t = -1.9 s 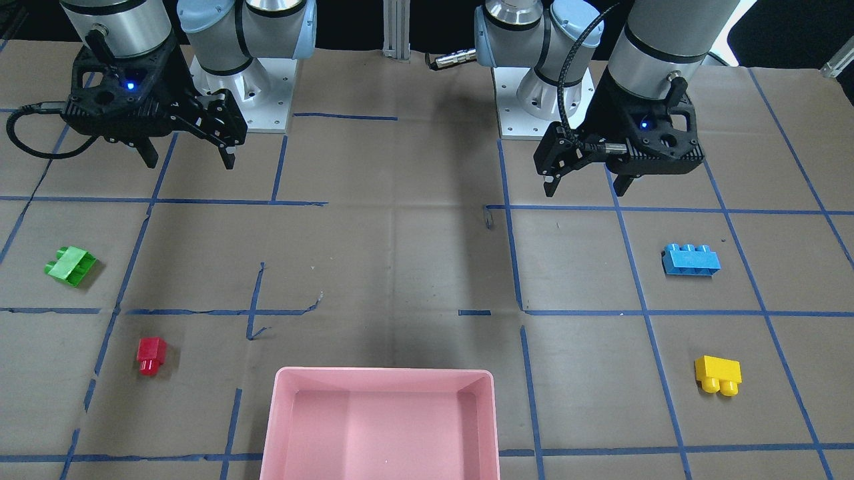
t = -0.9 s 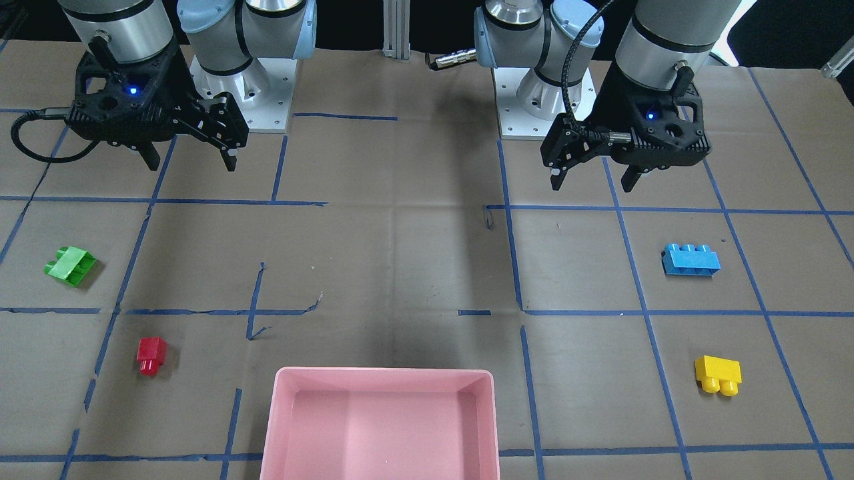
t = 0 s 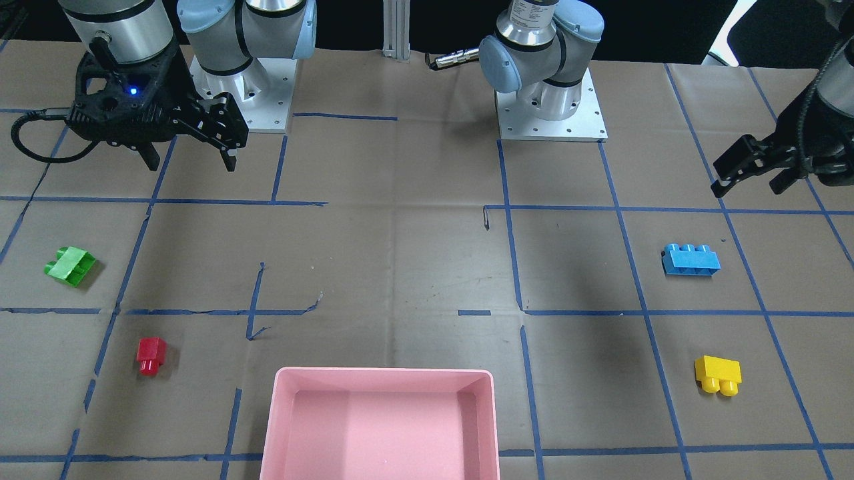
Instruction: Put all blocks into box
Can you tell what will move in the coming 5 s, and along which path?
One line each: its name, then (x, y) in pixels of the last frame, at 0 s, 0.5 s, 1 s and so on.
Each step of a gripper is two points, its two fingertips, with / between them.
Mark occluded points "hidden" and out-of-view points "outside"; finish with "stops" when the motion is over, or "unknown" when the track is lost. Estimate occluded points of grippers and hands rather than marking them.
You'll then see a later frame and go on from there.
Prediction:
robot's left gripper: (781, 186)/(731, 189) (780, 188)/(733, 180) (771, 205)/(729, 171) (763, 225)/(738, 183) (725, 238)/(710, 197) (710, 265)/(698, 226) (698, 276)/(688, 238) (691, 275)/(682, 237) (685, 275)/(678, 238) stops
robot's right gripper: (230, 169)/(160, 168) (192, 172)/(119, 175) (76, 174)/outside (44, 225)/outside (56, 260)/outside (64, 257)/(15, 250) (73, 270)/(27, 263) (82, 275)/(37, 267) (87, 270)/(42, 263) (87, 266)/(43, 259) (86, 265)/(50, 259)

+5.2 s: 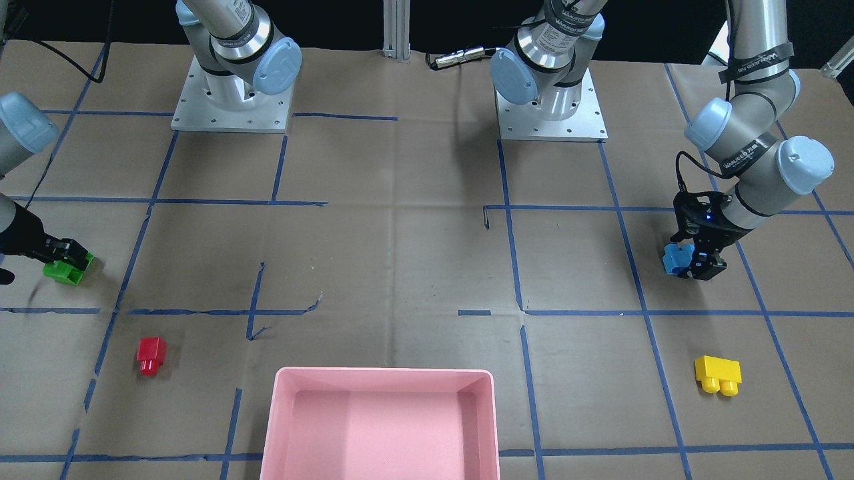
green block: (68, 267) (45, 278) (22, 289) (103, 329) (262, 391) (400, 445) (403, 454) (407, 463) stops
blue block: (687, 260) (695, 261) (703, 261) (725, 262) (759, 262) (782, 270) (735, 323) (686, 375) (610, 398) (535, 421) (459, 444)
robot's left gripper: (680, 274)/(674, 242) (682, 273)/(676, 248) (700, 275)/(692, 251) (751, 269)/(736, 243) (800, 267)/(776, 237) (788, 295)/(755, 267) (766, 350)/(725, 329) (695, 393)/(651, 386) (556, 412)/(512, 410) (486, 438)/(444, 437) (476, 459)/(435, 459)
robot's right gripper: (83, 265)/(54, 260) (53, 261)/(21, 256) (22, 290)/outside (144, 361)/(98, 377) (349, 436)/(308, 455) (416, 422)/(380, 440) (412, 419)/(354, 446) (301, 391)/(235, 414) (191, 350)/(113, 369) (171, 354)/(102, 364) (176, 360)/(118, 365)

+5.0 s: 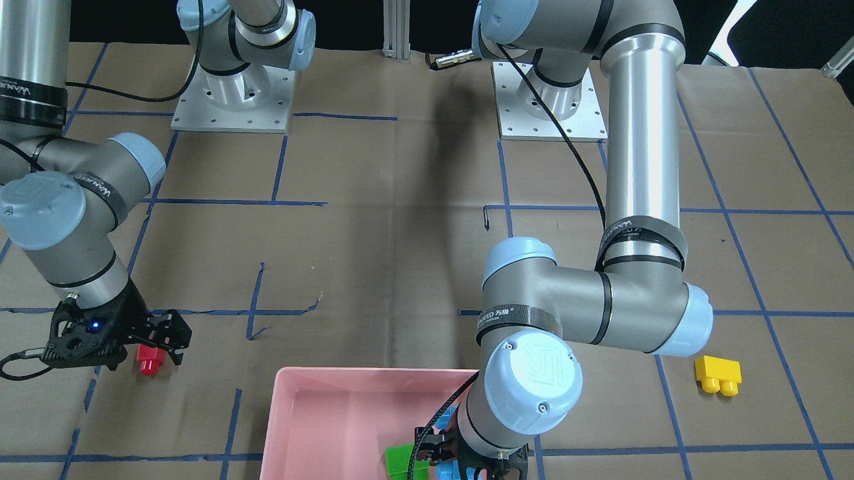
red block: (151, 355) (151, 355) (151, 355) (147, 359) (160, 371) (247, 418) (333, 464) (339, 463) stops
robot's left gripper: (476, 459)/(435, 459) (494, 458)/(431, 461) (596, 449)/(527, 451) (726, 444)/(661, 443) (814, 421)/(749, 405) (812, 409)/(760, 360) (789, 388)/(769, 333) (755, 389)/(747, 339) (740, 396)/(729, 350) (726, 396)/(715, 350) (719, 392)/(709, 347)
robot's right gripper: (176, 360)/(117, 364) (182, 351)/(128, 354) (178, 347)/(129, 349) (166, 352)/(146, 353) (170, 359)/(148, 361) (260, 406)/(237, 411) (352, 444)/(329, 450) (372, 436)/(337, 444) (380, 428)/(321, 441) (336, 377)/(273, 387) (292, 280)/(226, 287)

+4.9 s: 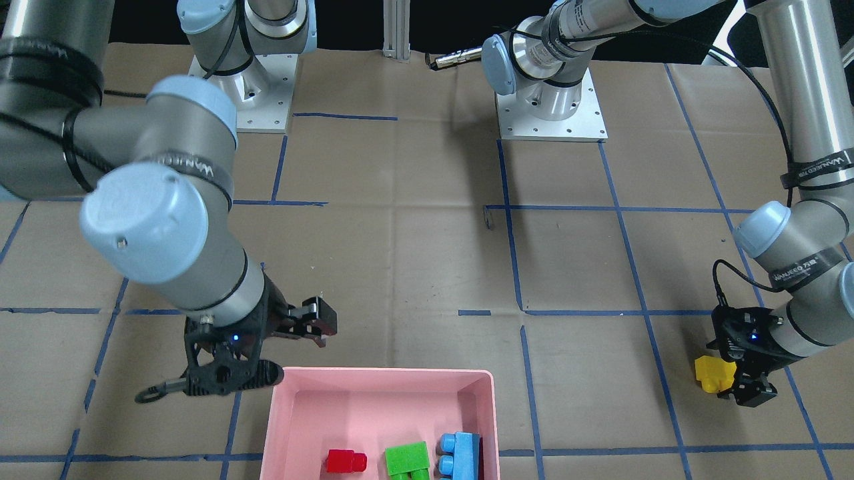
yellow block: (718, 375) (718, 372) (722, 373) (738, 382) (754, 392) (662, 411) (548, 433) (468, 438) (433, 444) (416, 442) (410, 414)
robot's left gripper: (719, 392)/(709, 347) (720, 389)/(711, 353) (725, 389)/(717, 358) (769, 393)/(753, 360) (764, 421)/(734, 384) (675, 458)/(636, 423) (573, 450)/(529, 432) (478, 432)/(436, 428) (444, 441)/(405, 439) (473, 445)/(409, 442) (572, 386)/(500, 386)
robot's right gripper: (303, 305)/(237, 313) (280, 242)/(213, 247) (269, 197)/(202, 199) (253, 179)/(185, 177) (251, 181)/(183, 179) (250, 180)/(182, 178) (252, 176)/(184, 174) (250, 168)/(182, 166) (250, 151)/(181, 149) (249, 142)/(180, 140) (250, 140)/(182, 137)

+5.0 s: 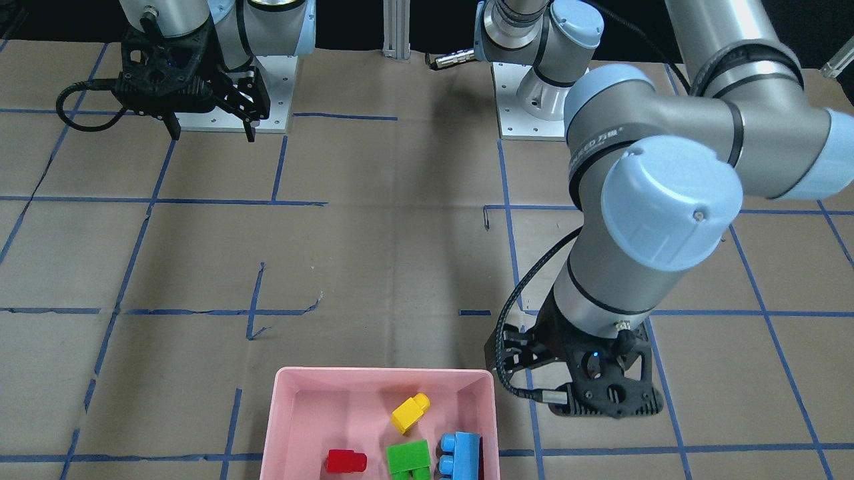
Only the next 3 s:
robot's left gripper: (575, 378)/(503, 378) (602, 262)/(535, 258) (606, 201)/(543, 198) (606, 197)/(544, 193) (607, 202)/(544, 198) stops
robot's right gripper: (250, 140)/(182, 137) (251, 141)/(184, 138) (252, 137)/(186, 135) (252, 135)/(185, 133) (252, 135)/(186, 132) (259, 133)/(195, 130) (263, 129)/(201, 126)

